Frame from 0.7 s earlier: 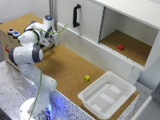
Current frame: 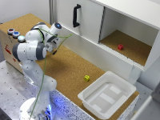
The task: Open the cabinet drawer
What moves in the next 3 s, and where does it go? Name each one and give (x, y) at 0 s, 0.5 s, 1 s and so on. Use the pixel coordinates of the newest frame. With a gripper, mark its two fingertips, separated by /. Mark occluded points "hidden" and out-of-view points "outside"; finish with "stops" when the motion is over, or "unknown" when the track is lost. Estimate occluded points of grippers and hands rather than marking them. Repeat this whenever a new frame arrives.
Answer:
gripper: (51, 47)/(44, 41) (52, 48)/(46, 41) (49, 47)/(44, 41) (49, 47)/(43, 41) (48, 48)/(43, 42) (46, 46)/(44, 43) (47, 46)/(45, 44)

